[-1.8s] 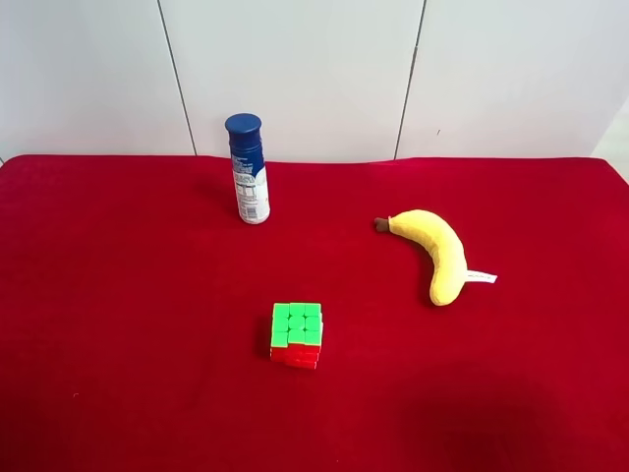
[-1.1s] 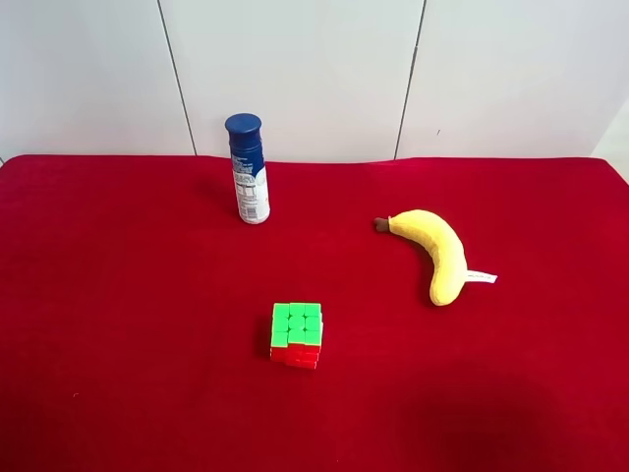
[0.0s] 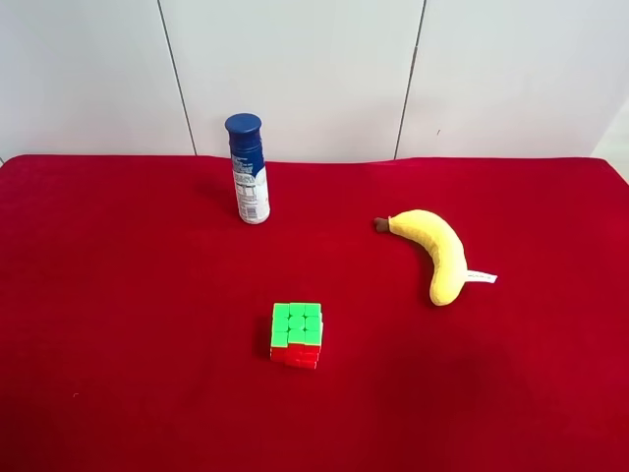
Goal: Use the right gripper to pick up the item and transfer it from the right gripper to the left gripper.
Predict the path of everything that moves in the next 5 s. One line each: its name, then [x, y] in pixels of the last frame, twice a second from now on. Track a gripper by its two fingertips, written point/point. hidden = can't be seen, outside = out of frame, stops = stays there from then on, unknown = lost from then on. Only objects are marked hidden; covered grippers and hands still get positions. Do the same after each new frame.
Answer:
yellow plush banana: [434, 247] [434, 247] [434, 247] [434, 247] [434, 248] [446, 235] [468, 204] [442, 195] [360, 206] [297, 211] [272, 224]
left gripper: outside outside outside outside outside outside outside outside outside [60, 285]/[10, 177] [131, 276]/[87, 170]
right gripper: outside outside [438, 281]/[513, 265] [416, 287]/[479, 277] [427, 284]/[466, 276] [453, 272]/[472, 265] [483, 247]/[502, 238] [468, 243]/[487, 228] [405, 252]/[424, 234] [354, 255]/[371, 237] [328, 266]/[345, 247]

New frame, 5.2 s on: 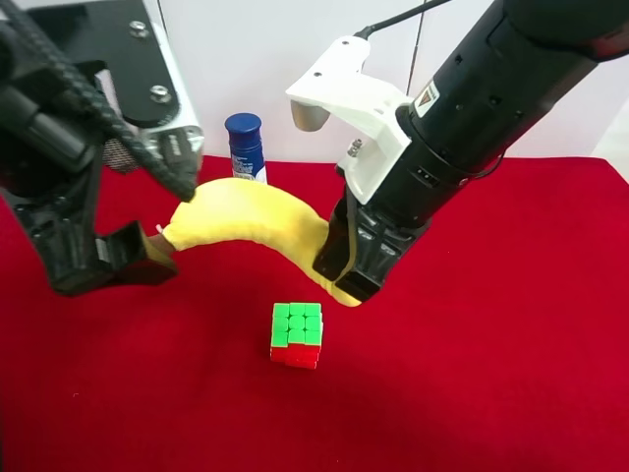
yellow plush banana: [263, 227] [253, 223] [256, 228] [258, 233] [261, 237] [261, 237] [263, 235] [272, 227] [237, 209] [178, 185] [160, 238]
left gripper: [175, 270]/[136, 165] [212, 272]/[180, 170] [210, 254]/[185, 181] [209, 237]/[191, 193] [207, 223]/[195, 202] [207, 223]/[195, 202] [209, 221]/[196, 200] [217, 214]/[204, 192] [186, 206]/[179, 184] [131, 198]/[137, 176] [120, 257]/[133, 240]
right gripper: [318, 268]/[335, 250] [309, 265]/[326, 245] [341, 274]/[360, 237] [373, 282]/[394, 229] [443, 321]/[469, 255] [596, 426]/[627, 364] outside outside outside outside outside

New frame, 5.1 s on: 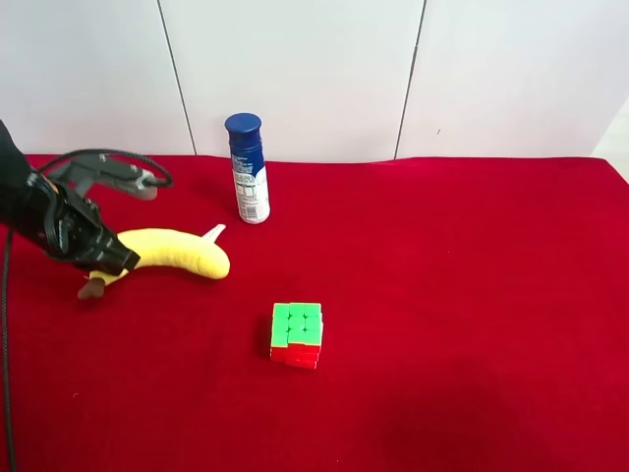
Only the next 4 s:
yellow plush banana: [161, 254] [158, 267] [154, 270] stops
left gripper: [122, 272]/[136, 257] [137, 290]/[142, 257] [131, 261]/[124, 221] outside outside outside outside outside outside

